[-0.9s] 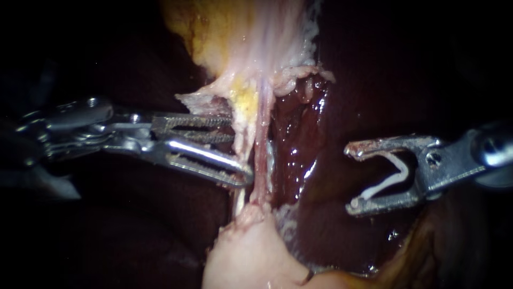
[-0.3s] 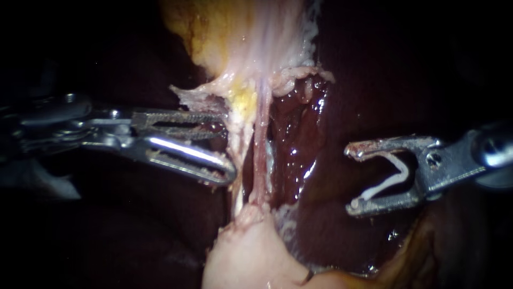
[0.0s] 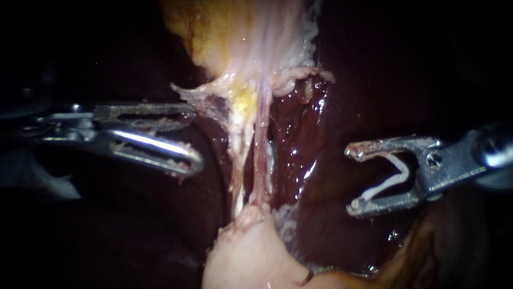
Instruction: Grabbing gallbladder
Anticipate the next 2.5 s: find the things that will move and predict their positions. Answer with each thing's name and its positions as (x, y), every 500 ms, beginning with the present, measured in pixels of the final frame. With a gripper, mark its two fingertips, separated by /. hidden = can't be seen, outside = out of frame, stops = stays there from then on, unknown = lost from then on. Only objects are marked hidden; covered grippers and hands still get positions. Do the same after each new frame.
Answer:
yellow-pink gallbladder: (244, 48) (244, 48) (246, 48) (247, 48) (235, 48) (228, 48)
left gripper: (195, 113)/(201, 165) (192, 87)/(201, 139) (207, 83)/(219, 122) (224, 97)/(225, 105) (191, 87)/(192, 94) (172, 81)/(172, 88)

